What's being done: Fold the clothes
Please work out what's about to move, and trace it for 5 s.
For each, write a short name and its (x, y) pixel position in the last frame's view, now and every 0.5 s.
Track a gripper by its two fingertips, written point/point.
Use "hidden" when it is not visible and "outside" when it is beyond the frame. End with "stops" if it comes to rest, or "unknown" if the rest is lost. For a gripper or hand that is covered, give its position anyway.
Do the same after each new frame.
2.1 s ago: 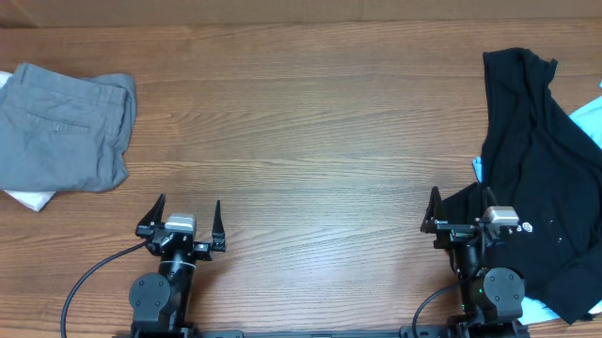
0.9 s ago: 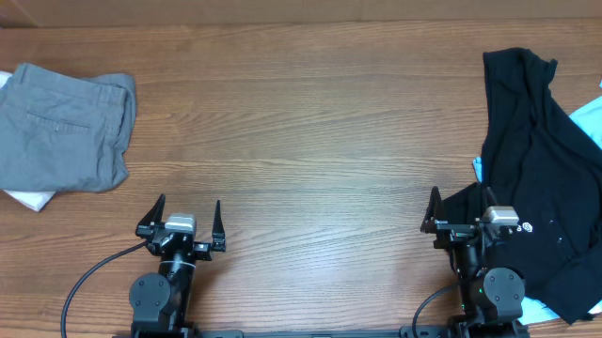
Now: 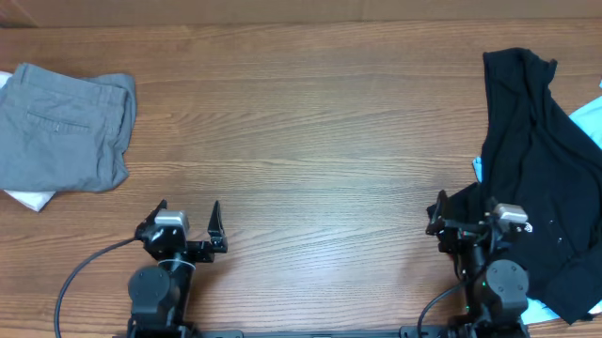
black polo shirt: (544, 190) (544, 190) (544, 190) (543, 184) (540, 171) (482, 152) (414, 146) (404, 153) (404, 153) (404, 153) (365, 149)
light blue T-shirt: (555, 212) (555, 212) (555, 212) (555, 212) (555, 212) (550, 214) (546, 214) (540, 214) stops
robot's left gripper: (166, 203)/(215, 202) (163, 193)/(213, 190) (178, 193)/(224, 191) (179, 193)/(226, 191) (179, 193)/(226, 190) (179, 193)/(226, 190) (179, 192)/(226, 189) (183, 178)/(229, 174) (263, 180)/(299, 175) (295, 171)/(314, 161) (284, 169)/(284, 169)
robot's right gripper: (441, 193)/(489, 201) (447, 188)/(496, 205) (422, 208)/(467, 222) (438, 219)/(440, 220) (455, 169)/(455, 169) (368, 132)/(368, 132) (272, 114)/(278, 112) (346, 105)/(390, 108) (435, 118)/(481, 137) (436, 121)/(481, 140) (441, 129)/(488, 148)

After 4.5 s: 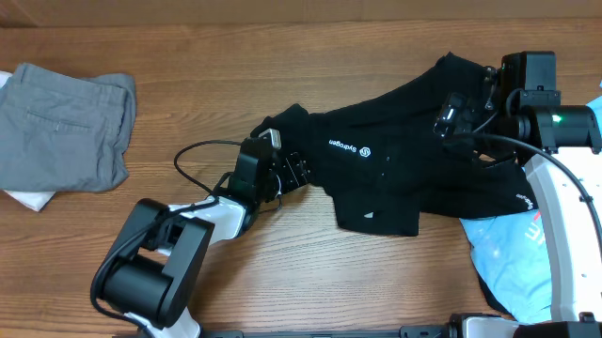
black polo shirt: (404, 153) (365, 149) (326, 144) (303, 142) stops
light blue T-shirt: (540, 214) (538, 214) (537, 214) (536, 214) (536, 214) (536, 214) (536, 214) (536, 214) (547, 217) (555, 222) (551, 222)
robot's left gripper: (295, 171)/(314, 161) (284, 169)/(284, 169) (156, 97)/(183, 72) (249, 181)/(281, 162) (307, 209)/(326, 198) (262, 223)/(265, 221) (200, 218)/(202, 216) (246, 211)/(249, 209) (251, 211)/(256, 209) (249, 217)/(269, 207) (253, 221)/(279, 209)
robot's right gripper: (436, 121)/(481, 140) (441, 129)/(488, 148) (443, 129)/(491, 148) (444, 129)/(491, 149) (444, 130)/(492, 150) (444, 132)/(492, 152) (422, 158)/(465, 176) (435, 188)/(440, 191) (473, 194)/(477, 198) (499, 190)/(505, 201) (445, 167)/(460, 184)

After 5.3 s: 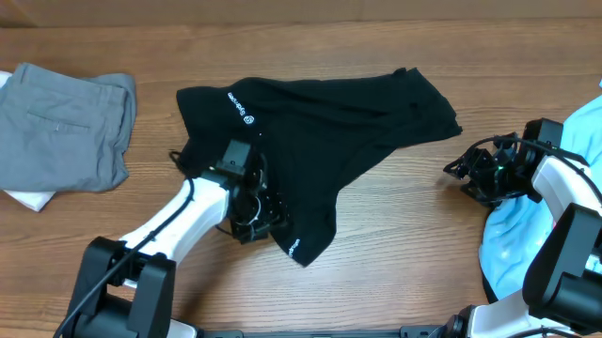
black polo shirt: (302, 143) (302, 143) (302, 143) (295, 151) (286, 161) (280, 167) (280, 167) (280, 166) (289, 137) (310, 136) (313, 146)
robot's left gripper: (266, 234)/(291, 221) (270, 234)/(292, 219) (283, 227)/(283, 226) (215, 245)/(215, 245) (206, 243)/(206, 243) (206, 242)/(206, 242) (206, 242)/(206, 242) (206, 241)/(206, 241) (176, 152)/(176, 152) (104, 109)/(105, 109) (87, 95)/(88, 95)
robot's right gripper: (445, 170)/(461, 188) (444, 174)/(461, 191) (444, 176)/(460, 194) (438, 178)/(455, 195) (414, 186)/(435, 199) (422, 183)/(441, 196) (417, 181)/(433, 193) (420, 194)/(420, 194) (461, 114)/(461, 114) (533, 73)/(533, 73) (557, 68)/(557, 68)

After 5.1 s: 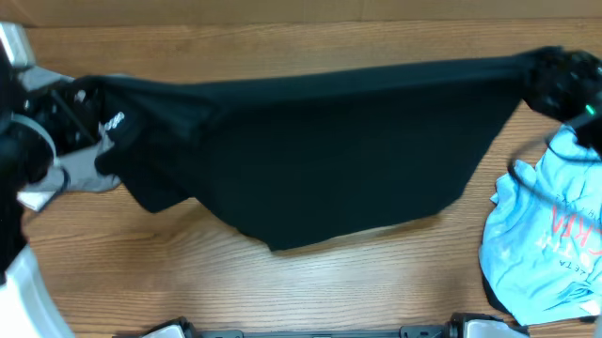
black polo shirt: (312, 148) (305, 90) (302, 27) (325, 94) (341, 140) (344, 147) (344, 147) (344, 147) (344, 147) (344, 147) (334, 141)
robot's left gripper: (94, 86)/(94, 85) outside outside (219, 145)/(219, 145) (243, 237)/(243, 237) (236, 230)/(236, 230) (213, 199)/(228, 194) (189, 158)/(208, 145) (221, 153)/(236, 142) (229, 151)/(229, 151) (191, 129)/(211, 120)
robot's right gripper: (541, 61)/(541, 61) outside outside (474, 143)/(474, 143) (494, 198)/(495, 198) (498, 203)/(498, 203) (496, 200)/(496, 200) stops

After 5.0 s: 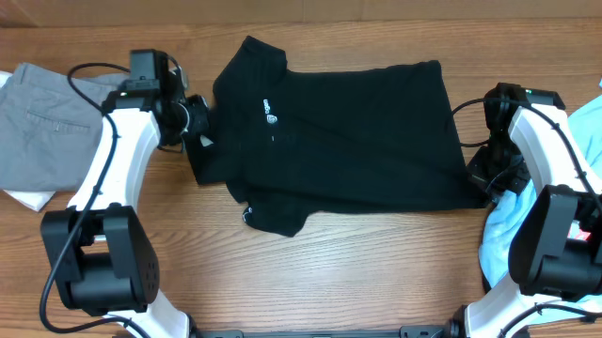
black polo shirt: (334, 141) (334, 143) (336, 145) (339, 148) (341, 149) (339, 140) (336, 133) (332, 129) stops
robot's left gripper: (191, 129)/(211, 120) (189, 176)/(212, 166) (235, 210)/(259, 207) (256, 228)/(256, 228) (251, 237)/(252, 237) (251, 208)/(251, 208) (236, 176)/(236, 176) (234, 165)/(234, 165) (230, 152)/(231, 152) (233, 145)/(236, 144) (225, 158)/(241, 152)
robot's right gripper: (493, 199)/(493, 199) (493, 199)/(493, 199) (493, 198)/(493, 198) (493, 199)/(493, 199) (494, 202)/(494, 202) (486, 189)/(487, 189) (463, 173)/(463, 173) (468, 149)/(468, 149) (466, 145)/(467, 145) (466, 140)/(468, 141) (456, 135)/(478, 149)

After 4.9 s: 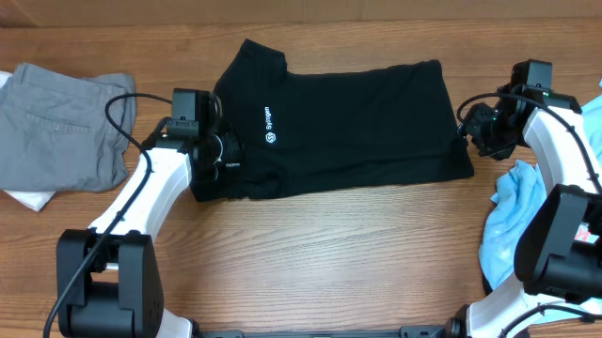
black polo shirt: (330, 129) (330, 129) (330, 129) (325, 133) (321, 138) (319, 150) stops
robot's left gripper: (226, 150)/(241, 144) (216, 194)/(236, 186) (205, 200)/(233, 189) (215, 193)/(216, 193) (192, 201)/(192, 201) (182, 210)/(182, 210) (177, 208)/(208, 193) (225, 208)/(249, 200) (231, 212)/(253, 197) (247, 189)/(247, 189) (220, 144)/(236, 131)
robot's right gripper: (457, 132)/(478, 146) (450, 153)/(471, 166) (456, 163)/(464, 168) (459, 166)/(461, 167) (459, 172)/(460, 173) (456, 197)/(456, 197) stops

